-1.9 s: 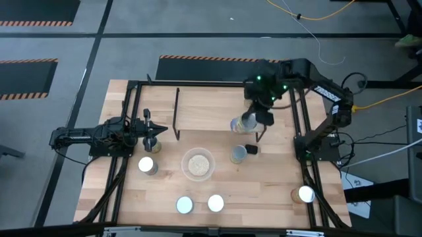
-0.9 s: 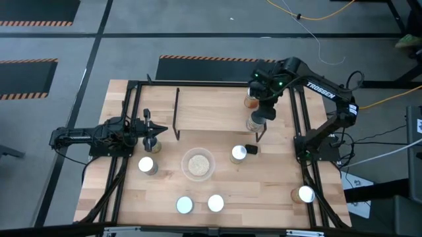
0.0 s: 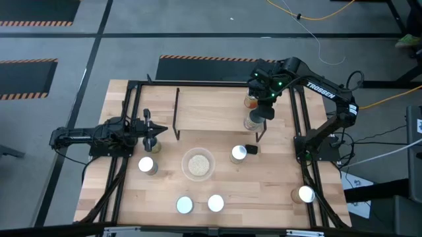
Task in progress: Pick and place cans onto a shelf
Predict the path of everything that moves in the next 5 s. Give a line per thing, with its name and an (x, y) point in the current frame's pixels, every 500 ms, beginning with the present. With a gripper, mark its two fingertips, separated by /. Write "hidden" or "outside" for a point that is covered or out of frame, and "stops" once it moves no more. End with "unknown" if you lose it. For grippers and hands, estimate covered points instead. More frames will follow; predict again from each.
robot's right gripper: (258, 110)/(258, 110) (258, 107)/(259, 106) (258, 107)/(258, 105) (258, 107)/(258, 104) (266, 108)/(267, 105) (267, 150)/(267, 147) (249, 166)/(248, 162) (246, 167)/(246, 164) (243, 165)/(242, 162) (240, 163)/(239, 160) (241, 161)/(241, 158)

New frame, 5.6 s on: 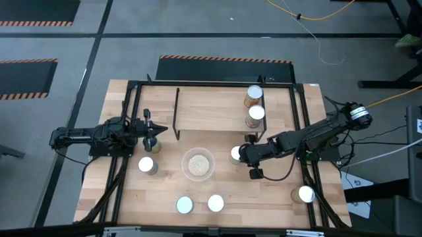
can with yellow label: (237, 155) (238, 155) (237, 157) (229, 155) (224, 143) (228, 120) (233, 112) stops
robot's right gripper: (241, 162)/(240, 159) (241, 161)/(241, 161) (239, 162)/(239, 162) (232, 161)/(232, 161) (230, 150)/(230, 150) (236, 126)/(236, 126) (240, 117)/(240, 117) (239, 117)/(239, 117) stops

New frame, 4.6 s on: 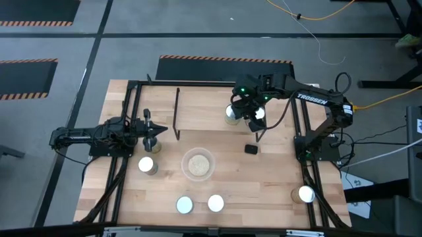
can with yellow label: (233, 115) (233, 115) (232, 114) (232, 109) (232, 103) (232, 96) stops
robot's left gripper: (168, 128)/(168, 128) (168, 128)/(168, 128) (168, 128)/(168, 128) (168, 128)/(168, 128) (168, 128)/(168, 128) (168, 128)/(168, 128) (168, 128)/(168, 128) (164, 121)/(164, 125) (158, 116)/(158, 120) (173, 124)/(172, 127) (162, 144)/(163, 146)
robot's right gripper: (237, 119)/(237, 119) (237, 119)/(236, 118) (237, 120)/(236, 118) (237, 116)/(236, 113) (238, 106)/(237, 102) (240, 97)/(239, 94) (242, 96)/(242, 93) (257, 121)/(257, 118) (270, 142)/(269, 139) (272, 154)/(272, 151) (275, 155)/(275, 152)

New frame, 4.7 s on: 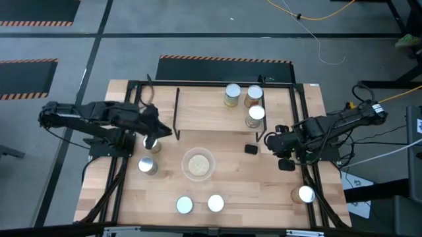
can with green label: (152, 144) hidden hidden hidden hidden hidden hidden hidden (166, 133) (187, 146) (200, 127)
robot's left gripper: (172, 131)/(173, 134) (157, 148)/(158, 150) (157, 142)/(159, 145) (158, 144)/(160, 147) (156, 143)/(159, 146) (157, 144)/(158, 145) (153, 143)/(153, 143) (159, 134)/(159, 134) (164, 137)/(164, 137) (181, 147)/(181, 147) (196, 128)/(196, 128)

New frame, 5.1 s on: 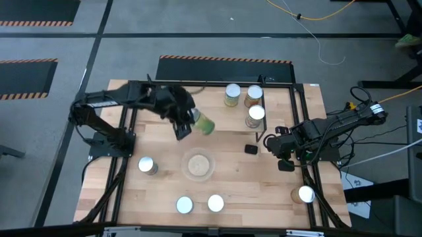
can with green label: (202, 122) (186, 89) (187, 92) stops
robot's left gripper: (195, 121)/(195, 121) (181, 89)/(181, 89) (184, 91)/(184, 91) (188, 95)/(188, 95) (187, 96)/(187, 96) (186, 98)/(186, 98) (186, 97)/(187, 98) (190, 95)/(191, 97) (191, 92)/(192, 95) (198, 112)/(199, 114) (193, 153)/(193, 156)

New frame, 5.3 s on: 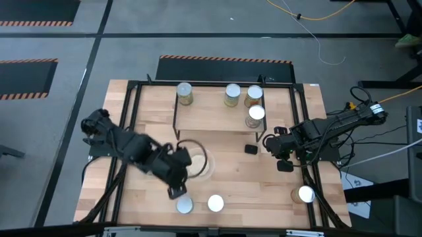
can with pale silver lid: (185, 205) (185, 205) (185, 205) (185, 205) (185, 205) (185, 205) (185, 205) (185, 205) (186, 199) (188, 192) (193, 186)
robot's left gripper: (184, 174)/(185, 177) (177, 195)/(180, 200) (179, 199)/(182, 203) (178, 199)/(181, 204) (177, 197)/(179, 202) (177, 198)/(180, 202) (179, 199)/(179, 201) (179, 200)/(179, 200) (181, 197)/(181, 197) (184, 189)/(184, 189) (193, 188)/(193, 188)

